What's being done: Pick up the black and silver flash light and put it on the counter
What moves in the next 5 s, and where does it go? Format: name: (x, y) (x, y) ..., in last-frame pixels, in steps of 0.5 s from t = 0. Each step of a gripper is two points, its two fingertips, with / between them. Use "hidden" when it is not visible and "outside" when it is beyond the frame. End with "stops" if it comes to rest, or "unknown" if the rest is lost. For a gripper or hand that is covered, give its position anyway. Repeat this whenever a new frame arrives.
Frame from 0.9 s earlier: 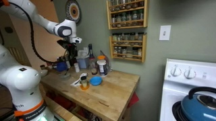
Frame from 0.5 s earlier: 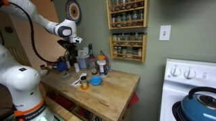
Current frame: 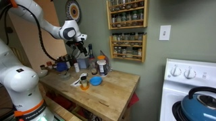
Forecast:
black and silver flashlight: (91, 51) (91, 51) (92, 51) (94, 46) (97, 55) (97, 58) (107, 65) (113, 70) (115, 77) stops
gripper: (86, 56)/(82, 53) (92, 55)/(89, 54) (93, 54)/(91, 54) (95, 50)/(94, 49) (97, 60)/(97, 59) (96, 63)/(97, 61) (107, 70)/(108, 67) (113, 75)/(114, 72) (114, 81)/(115, 79) (117, 76)/(118, 74) (116, 76)/(117, 74)

